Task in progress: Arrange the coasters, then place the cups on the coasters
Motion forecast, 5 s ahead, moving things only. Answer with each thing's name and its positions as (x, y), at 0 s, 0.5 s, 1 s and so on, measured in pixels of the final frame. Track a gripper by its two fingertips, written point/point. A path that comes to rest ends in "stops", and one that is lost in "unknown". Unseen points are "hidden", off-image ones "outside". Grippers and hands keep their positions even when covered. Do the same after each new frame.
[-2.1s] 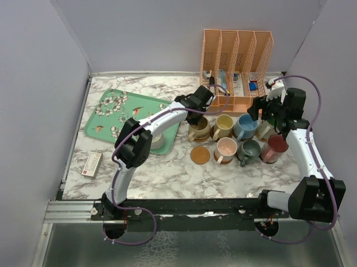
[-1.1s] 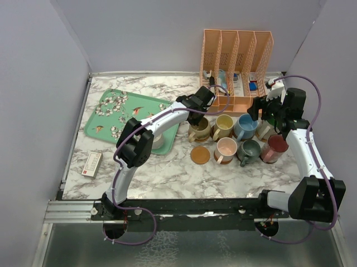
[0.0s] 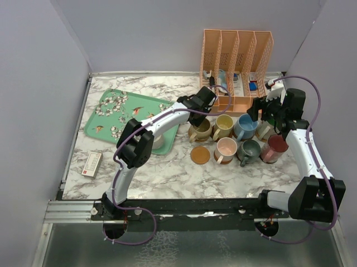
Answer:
off-white speckled mug: (153, 138) (153, 138) (153, 138) (153, 138) (153, 138) (153, 138) (153, 138) (157, 140) (168, 144) (183, 148) (201, 155)
robot's left gripper: (191, 119)/(196, 123) (188, 104)/(197, 111) (159, 104)/(173, 117) (137, 118)/(149, 134) (147, 121)/(153, 132) (150, 127)/(152, 132) (152, 128)/(154, 132) (154, 130)/(155, 132) (167, 135)/(168, 137) (177, 140)/(179, 141) (195, 148)/(196, 149)

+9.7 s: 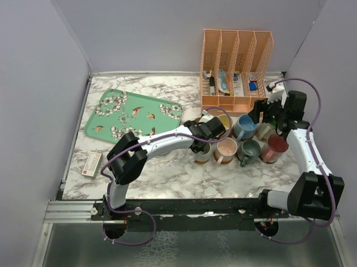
robot's left gripper: (192, 145)/(194, 146) (193, 144)/(196, 145) (191, 144)/(197, 146) (190, 146)/(203, 153) (191, 148)/(206, 155) (190, 145)/(204, 152) (190, 146)/(206, 156) (189, 152)/(203, 164) (191, 156)/(203, 169) stops
robot's right gripper: (249, 113)/(263, 109) (249, 113)/(263, 109) (250, 113)/(263, 109) (249, 114)/(263, 109) (249, 114)/(263, 109) (249, 114)/(263, 109) (249, 114)/(263, 109) (249, 114)/(262, 109) (241, 119)/(249, 112) (234, 124)/(240, 117) (233, 124)/(240, 117)

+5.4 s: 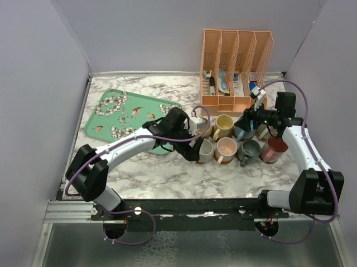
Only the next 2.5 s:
robot's left gripper: (188, 149)/(199, 159) (152, 107)/(169, 116) (116, 92)/(138, 99) (114, 86)/(136, 91) (115, 87)/(138, 93) (111, 88)/(134, 94)
robot's right gripper: (235, 123)/(242, 116) (248, 97)/(265, 87) (248, 82)/(268, 74) (246, 96)/(266, 87) (248, 97)/(268, 86) (253, 99)/(275, 88)

